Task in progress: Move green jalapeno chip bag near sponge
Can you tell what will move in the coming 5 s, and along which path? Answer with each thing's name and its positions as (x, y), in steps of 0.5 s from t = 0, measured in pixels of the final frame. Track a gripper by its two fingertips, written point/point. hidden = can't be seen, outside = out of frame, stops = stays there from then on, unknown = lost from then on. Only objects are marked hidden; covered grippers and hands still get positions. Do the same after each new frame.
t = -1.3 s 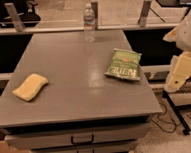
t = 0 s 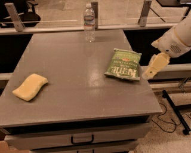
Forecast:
green jalapeno chip bag: (124, 65) (124, 65) (122, 64) (120, 61) (125, 56) (126, 48) (121, 47) (108, 53) (98, 58) (90, 62) (77, 68)
robot gripper: (144, 77)/(152, 44) (134, 78)/(140, 54) (127, 76)/(132, 62) (125, 72)/(128, 66) (131, 62)/(132, 59) (133, 52)/(135, 50) (128, 51)/(129, 49) (116, 56)/(117, 54) (106, 61)/(108, 58) (98, 64)/(100, 61) (86, 69)/(87, 66)

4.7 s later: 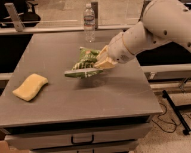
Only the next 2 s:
green jalapeno chip bag: (85, 64) (74, 70) (66, 74) (60, 77) (54, 81)
yellow sponge: (30, 87) (30, 87) (28, 88) (24, 90) (19, 91)
robot gripper: (94, 66)/(95, 63) (82, 71)/(83, 67) (78, 77)/(76, 66) (78, 83)/(72, 61) (79, 90)/(68, 56)

